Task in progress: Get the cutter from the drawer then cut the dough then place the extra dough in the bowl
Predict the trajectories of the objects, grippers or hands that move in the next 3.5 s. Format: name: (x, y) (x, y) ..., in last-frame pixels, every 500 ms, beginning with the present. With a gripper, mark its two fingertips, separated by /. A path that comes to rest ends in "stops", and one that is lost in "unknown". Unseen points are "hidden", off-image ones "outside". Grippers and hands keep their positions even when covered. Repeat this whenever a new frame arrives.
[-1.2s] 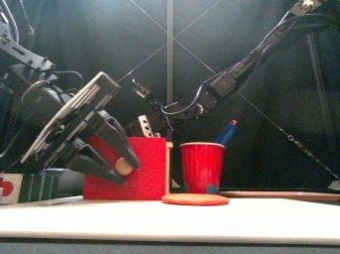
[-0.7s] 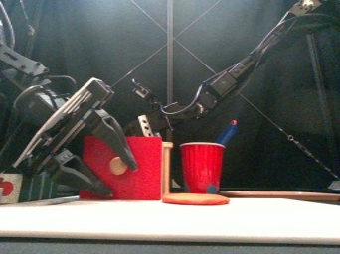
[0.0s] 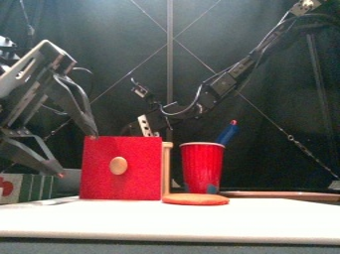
round metal cutter with handle: hidden hidden hidden hidden hidden hidden (126, 141) (190, 115)
left gripper: (96, 137)/(63, 174) (102, 49)/(100, 91) (105, 47)/(107, 80) (107, 45)/(114, 69) (108, 45)/(114, 69) (108, 51)/(113, 74) (108, 58)/(112, 80) (110, 64)/(113, 84)
right gripper: (109, 144)/(112, 145) (104, 127)/(108, 128) (114, 134)/(119, 134) (123, 141)/(130, 140) (125, 146)/(131, 146) (127, 136)/(132, 137) (128, 121)/(131, 124) (190, 96)/(193, 98)

